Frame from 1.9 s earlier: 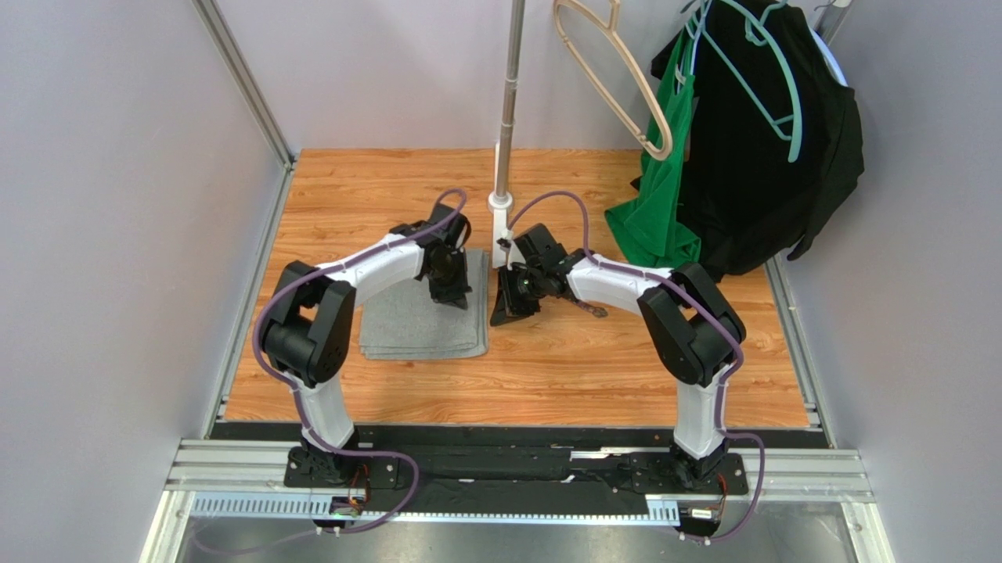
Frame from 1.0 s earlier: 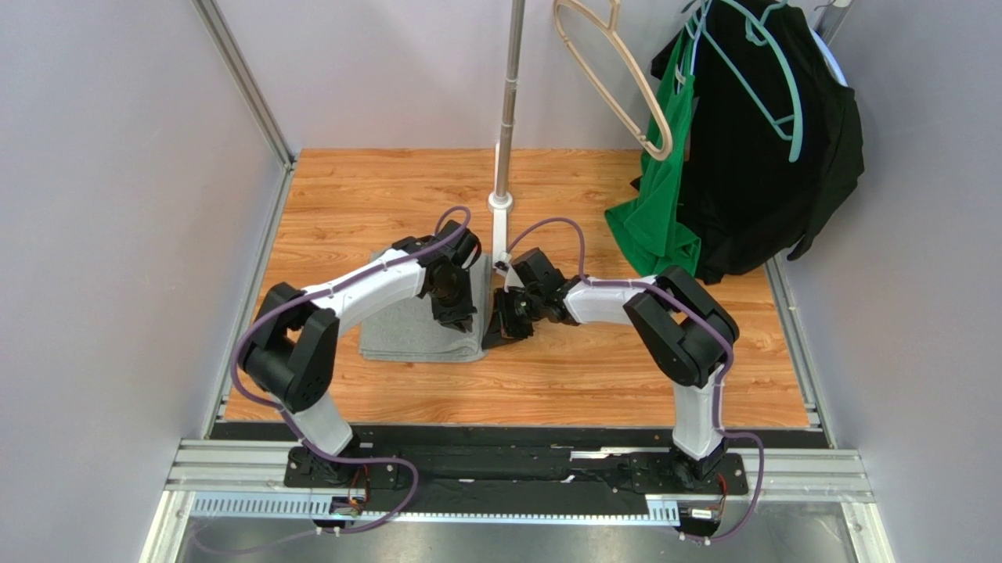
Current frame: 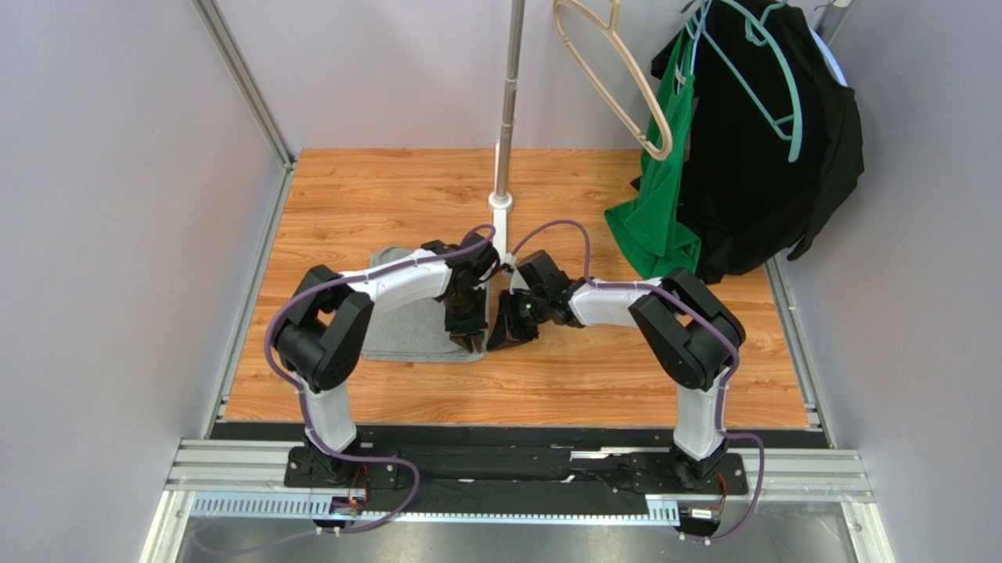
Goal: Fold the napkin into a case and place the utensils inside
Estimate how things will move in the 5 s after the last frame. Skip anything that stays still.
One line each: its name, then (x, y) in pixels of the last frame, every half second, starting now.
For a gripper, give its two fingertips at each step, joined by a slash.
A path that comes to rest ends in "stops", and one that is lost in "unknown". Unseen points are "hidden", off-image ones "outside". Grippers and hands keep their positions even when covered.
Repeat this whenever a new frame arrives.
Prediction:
robot's left gripper: (475, 350)/(480, 349) (481, 351)/(481, 351) (480, 354)/(487, 354) (412, 266)/(420, 264) (390, 238)/(395, 237) (390, 244)/(396, 244) (392, 252)/(398, 252) (390, 259)/(390, 259) (375, 243)/(376, 243) (393, 244)/(401, 243) (389, 241)/(395, 240)
robot's right gripper: (488, 347)/(488, 347) (486, 348)/(486, 348) (488, 347)/(488, 347) (487, 324)/(488, 324) (470, 331)/(470, 331) (476, 343)/(476, 343) stops

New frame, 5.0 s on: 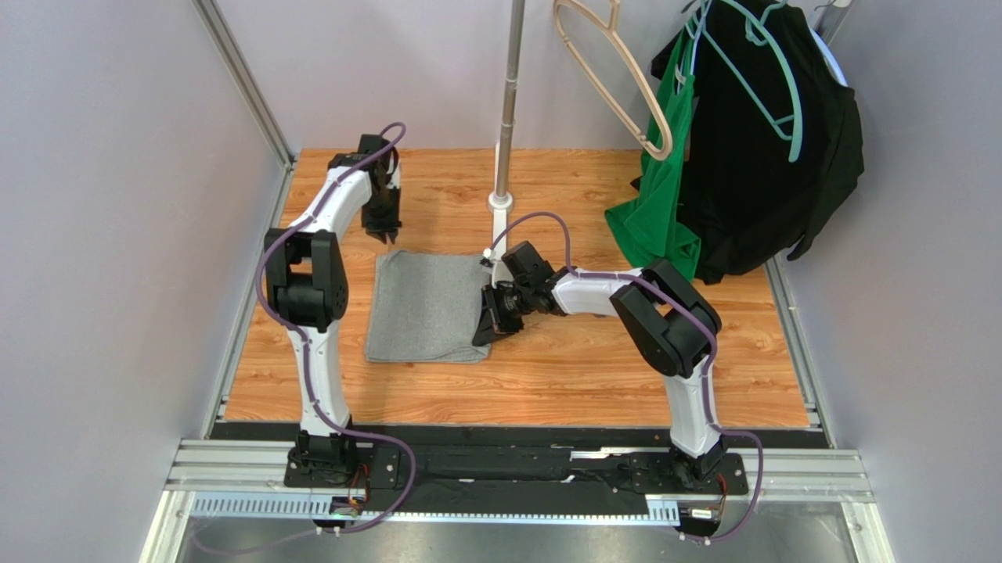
robot's left gripper: (389, 241)/(395, 240) (396, 245)/(404, 246) (397, 249)/(399, 250) (384, 243)/(384, 243) (368, 261)/(379, 251) (362, 254)/(375, 247) (372, 266)/(372, 266) (358, 254)/(360, 252) (370, 285)/(371, 284) (373, 356)/(375, 353) (376, 353)/(380, 349)

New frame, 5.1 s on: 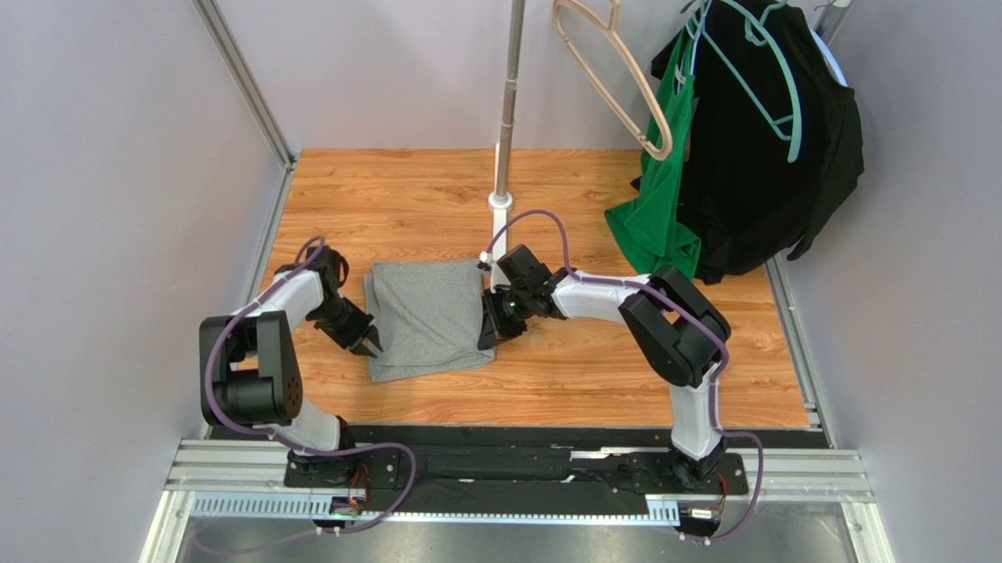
robot's left gripper: (376, 354)/(379, 350) (375, 362)/(379, 357) (373, 366)/(380, 358) (375, 372)/(379, 367) (375, 364)/(375, 364) (370, 367)/(373, 364) (371, 363)/(375, 360) (372, 365)/(376, 360) (370, 351)/(370, 351) (370, 375)/(370, 375) (355, 350)/(365, 343)

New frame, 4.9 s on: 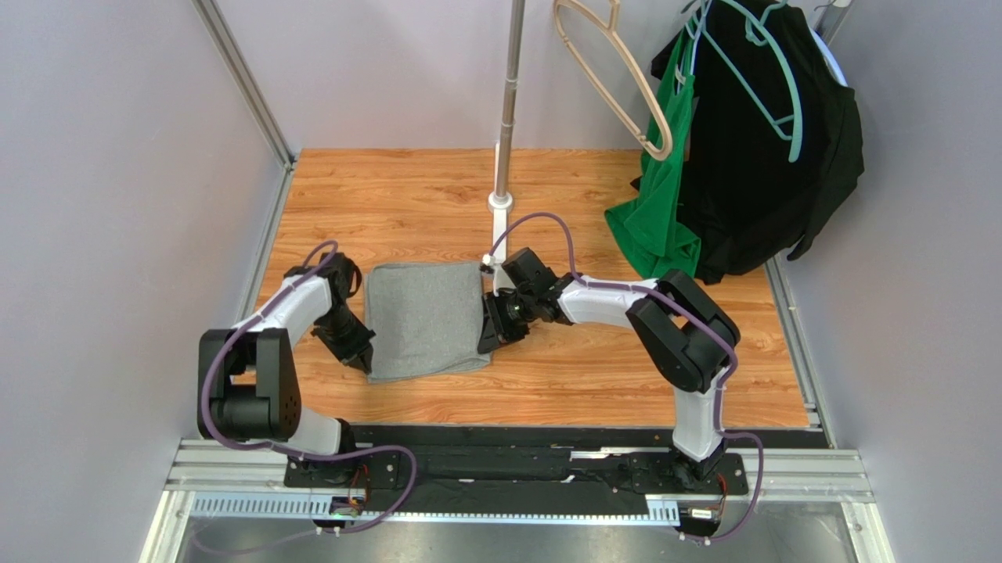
robot's left gripper: (367, 370)/(367, 370) (353, 279)/(375, 267) (355, 268)/(375, 260) (366, 273)/(379, 268) (368, 268)/(368, 268) (357, 265)/(359, 263) (387, 257)/(387, 257) (396, 280)/(396, 280) (343, 257)/(353, 251) (349, 269)/(359, 265) (356, 286)/(365, 281)
robot's right gripper: (479, 350)/(482, 349) (474, 351)/(474, 351) (479, 363)/(479, 363) (478, 363)/(478, 363) (478, 363)/(478, 363) (479, 360)/(479, 360) (475, 333)/(483, 329) (486, 324)/(491, 322) (442, 314)/(474, 289) (395, 362)/(427, 338) (378, 366)/(409, 344)

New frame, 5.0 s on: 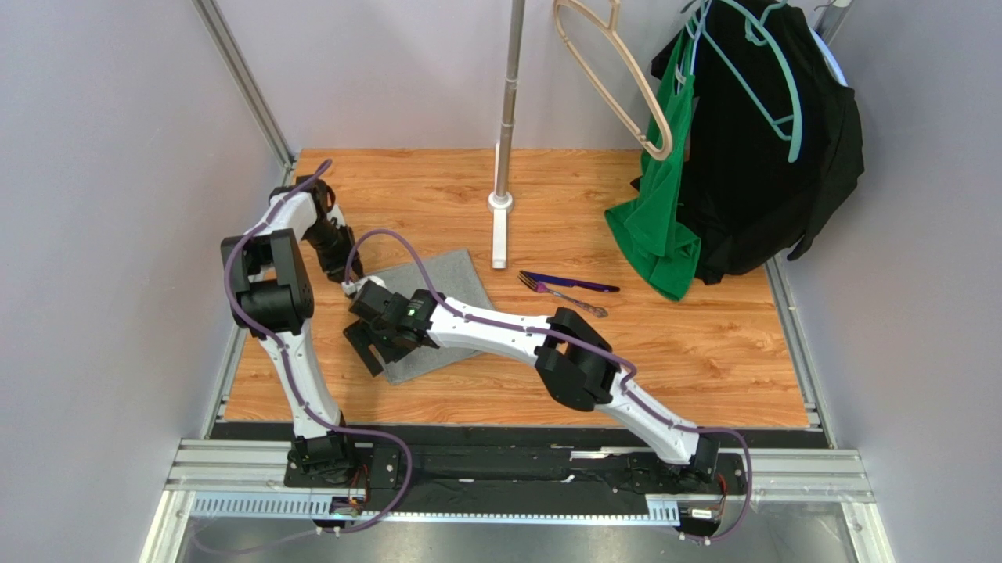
grey cloth napkin: (429, 314) (427, 314) (426, 314) (427, 314) (433, 319) (443, 313) (443, 316) (440, 318) (440, 319) (452, 317) (460, 312)
robot's left gripper: (356, 286)/(365, 281) (348, 283)/(356, 277) (342, 271)/(349, 262) (337, 265)/(345, 255) (346, 297)/(355, 285) (364, 313)/(373, 300) (382, 333)/(390, 319) (393, 325)/(395, 323) (386, 324)/(386, 324) (415, 304)/(415, 304) (431, 303)/(431, 303)
robot's right gripper: (376, 366)/(407, 344) (379, 352)/(398, 338) (375, 348)/(389, 337) (380, 345)/(391, 338) (392, 349)/(392, 349) (403, 327)/(403, 327) (395, 332)/(395, 332) (395, 336)/(395, 336) (417, 309)/(419, 308) (422, 325)/(422, 325) (459, 314)/(459, 314)

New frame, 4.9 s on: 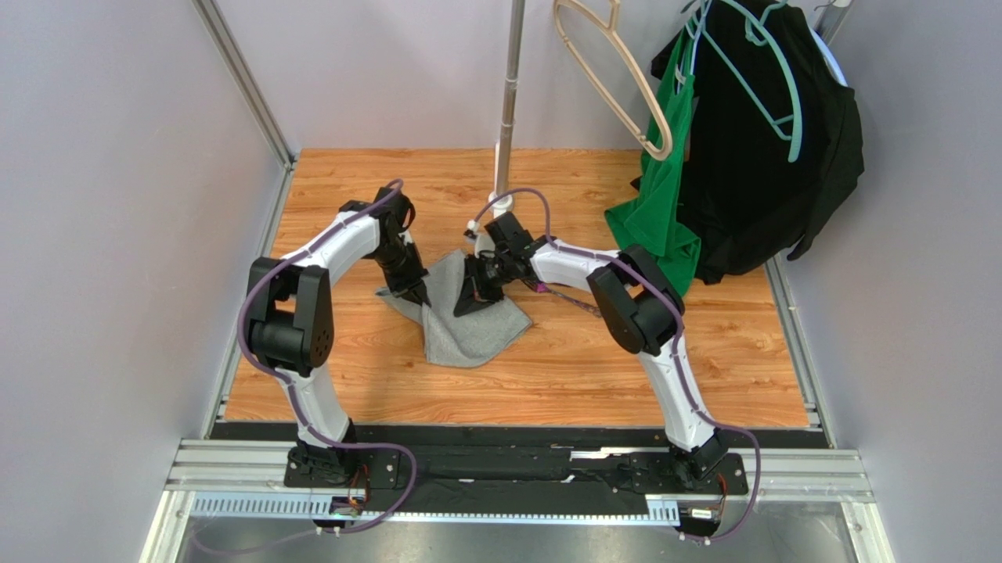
grey cloth napkin: (460, 311) (460, 317) (461, 320) (463, 321) (463, 322) (463, 322) (462, 322) (469, 319) (472, 325) stops
robot's left gripper: (430, 305)/(430, 305) (447, 304)/(447, 304) (453, 306)/(453, 306) (463, 311)/(463, 311) (465, 311)/(465, 311) (465, 310)/(465, 310) (464, 310)/(464, 310) (466, 315)/(466, 315) stops
robot's right gripper: (455, 314)/(455, 314) (452, 325)/(452, 325) (465, 325)/(465, 325) (470, 328)/(470, 328) (462, 365)/(484, 351) (448, 377)/(467, 340) (456, 347)/(458, 341) (473, 340)/(475, 338) (478, 356)/(484, 356) (475, 363)/(491, 360) (453, 386)/(467, 367)

